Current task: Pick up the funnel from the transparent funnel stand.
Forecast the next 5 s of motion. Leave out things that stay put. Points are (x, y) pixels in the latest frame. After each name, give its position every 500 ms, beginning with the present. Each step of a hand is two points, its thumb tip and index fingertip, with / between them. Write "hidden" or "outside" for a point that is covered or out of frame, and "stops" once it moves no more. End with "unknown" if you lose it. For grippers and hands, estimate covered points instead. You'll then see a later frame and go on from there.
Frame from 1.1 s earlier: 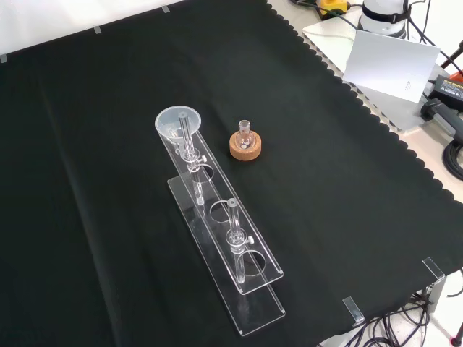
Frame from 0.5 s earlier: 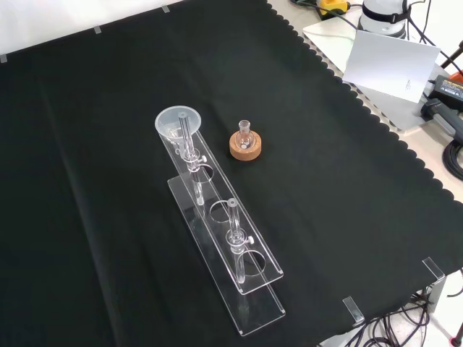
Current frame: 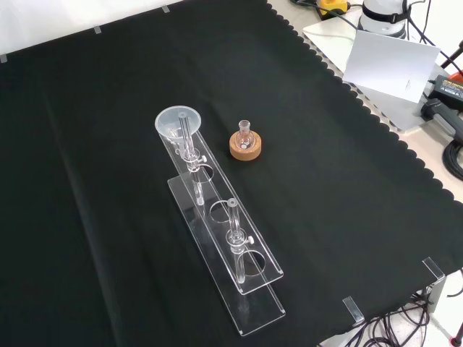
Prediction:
white robot hand: outside outside outside (192, 23)/(132, 16) (195, 52)/(126, 44) (198, 81)/(119, 72) (213, 103)/(133, 100) (216, 112)/(136, 114) (216, 116)/(138, 119) (217, 119)/(141, 125) (217, 123)/(143, 131)

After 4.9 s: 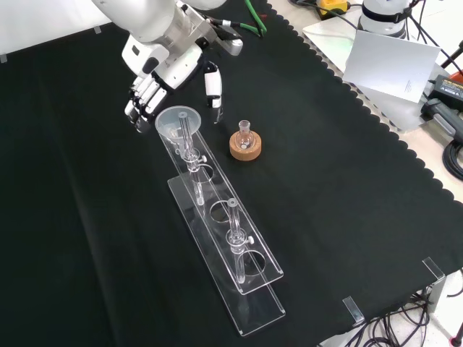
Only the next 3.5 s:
translucent plastic funnel: (179, 126) (178, 126) (178, 126) (179, 126) (181, 125) (184, 124) (186, 106) (187, 89)
white robot hand: (217, 122)/(143, 130) (214, 125)/(143, 133) (212, 127)/(143, 136) (210, 130)/(144, 138) (210, 130)/(150, 137) (210, 131)/(157, 135) (211, 117)/(158, 117) (211, 103)/(158, 98)

